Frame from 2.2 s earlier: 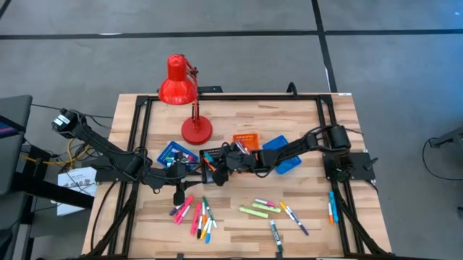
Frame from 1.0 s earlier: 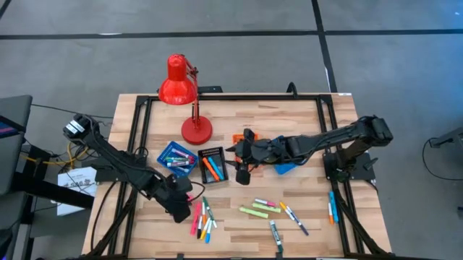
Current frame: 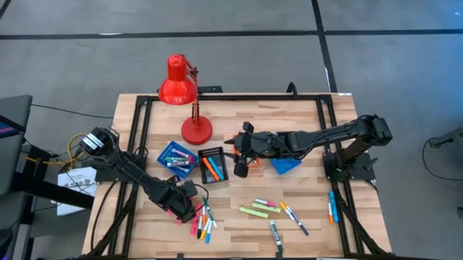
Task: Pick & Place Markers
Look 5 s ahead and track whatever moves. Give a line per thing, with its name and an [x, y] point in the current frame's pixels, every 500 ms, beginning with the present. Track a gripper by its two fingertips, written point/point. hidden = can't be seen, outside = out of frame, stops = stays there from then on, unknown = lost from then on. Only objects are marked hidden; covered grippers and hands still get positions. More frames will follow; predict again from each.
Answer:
pink highlighter: [184, 209] [192, 190] [208, 165] [218, 160] [220, 164] stops
white marker with purple cap: hidden [172, 199] [172, 199] [172, 199] [172, 199] hidden hidden [174, 196] [182, 190] [195, 180] [207, 170]
robot's left gripper: [189, 196]/[191, 200] [197, 185]/[199, 188] [215, 150]/[217, 153] [217, 148]/[219, 150] [217, 155]/[220, 161] [182, 189]/[183, 196] [169, 194]/[171, 201] [172, 194]/[172, 198] [190, 191]/[190, 193] [204, 171]/[204, 173] [213, 166]/[213, 168]
robot's right gripper: [222, 153]/[224, 144] [223, 156]/[224, 147] [223, 156]/[225, 147] [224, 156]/[226, 148] [227, 157]/[228, 149] [228, 158]/[230, 150] [228, 161]/[230, 153] [228, 162]/[230, 155] [226, 162]/[228, 154] [237, 166]/[237, 159] [226, 164]/[226, 157]

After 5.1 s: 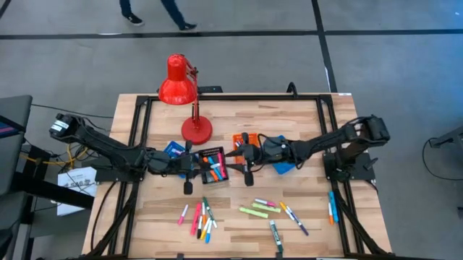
white marker with purple cap: [210, 168] [211, 166] [212, 164] [215, 159] [221, 157] hidden hidden [284, 155] stops
robot's right gripper: [223, 165]/[223, 157] [214, 167]/[213, 158] [213, 163]/[213, 161] [214, 162]/[214, 160] [242, 152]/[242, 150] [280, 153]/[281, 152] [279, 158]/[282, 155] [272, 165]/[276, 159] [269, 202]/[271, 194] [268, 205]/[270, 196] [267, 199]/[268, 195]

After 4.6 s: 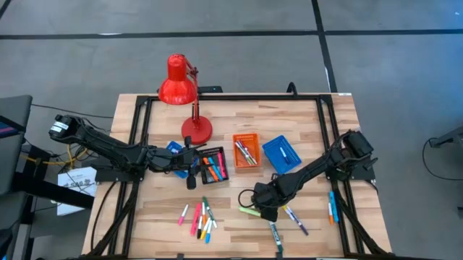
robot's right gripper: [268, 205]/[270, 196] [266, 196]/[267, 194] [278, 174]/[279, 171] [283, 153]/[284, 151] [284, 152]/[285, 150] [283, 155]/[284, 153] [277, 154]/[278, 152] [276, 160]/[280, 155] [278, 167]/[283, 159] [276, 201]/[278, 192] [264, 218]/[265, 208]

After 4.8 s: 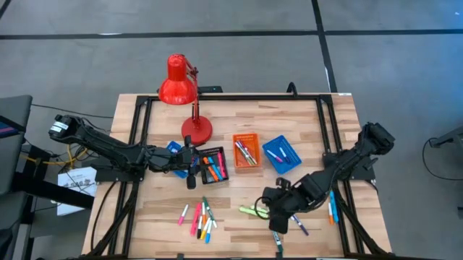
robot's right gripper: [268, 214]/[269, 204] [262, 217]/[263, 208] [260, 222]/[262, 214] [259, 223]/[260, 214] [255, 222]/[256, 213] [256, 217]/[257, 208] [252, 208]/[253, 201] [254, 210]/[255, 198] [247, 211]/[247, 198] [242, 208]/[241, 201] [241, 207]/[240, 201]

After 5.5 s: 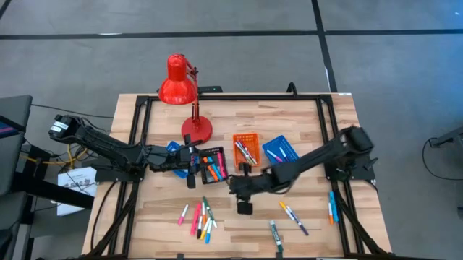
light green highlighter: [234, 187] [226, 175] [215, 164] [206, 161] [208, 161] [207, 160] [211, 164] [214, 167] stops
robot's left gripper: [214, 155]/[215, 162] [215, 159]/[215, 166] [215, 159]/[215, 166] [215, 158]/[215, 166] [215, 160]/[215, 164] [210, 161]/[211, 164] [214, 165]/[216, 168] [215, 158]/[217, 162] [211, 150]/[212, 155] stops
robot's right gripper: [230, 192]/[230, 189] [223, 176]/[223, 172] [212, 162]/[212, 158] [203, 162]/[203, 158] [200, 163]/[200, 157] [215, 166]/[218, 154] [232, 176]/[233, 164] [237, 180]/[238, 169] [251, 182]/[251, 171] [252, 175]/[253, 166] [245, 178]/[245, 177]

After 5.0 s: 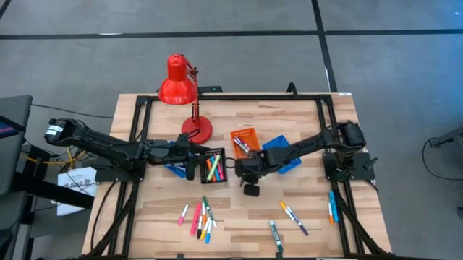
light green highlighter: hidden [218, 157] [213, 165] [216, 166] [219, 167] stops
pink highlighter: [196, 219] [196, 219] [196, 219] [196, 219] [196, 219] [196, 218] [195, 217] [201, 202] [206, 187] [211, 172] [213, 162]
thin green and white marker: [210, 212] [210, 212] [210, 212] [210, 212] [210, 212] [210, 212] [212, 212] [221, 208] [231, 207] [241, 206] [247, 205]
robot's left gripper: [211, 150]/[212, 156] [211, 149]/[212, 155] [209, 150]/[210, 156] [208, 174]/[206, 180] [205, 187]/[205, 192] [195, 213]/[198, 218] [195, 213]/[198, 217] [201, 206]/[202, 208] [211, 160]/[214, 162] [210, 154]/[214, 157] [209, 151]/[212, 155]
robot's right gripper: [245, 178]/[245, 177] [214, 159]/[215, 157] [210, 167]/[212, 165] [215, 167]/[217, 159] [237, 177]/[237, 169] [234, 178]/[234, 170] [233, 176]/[233, 168] [233, 176]/[233, 168] [233, 174]/[233, 167] [234, 174]/[234, 167] [246, 193]/[249, 188]

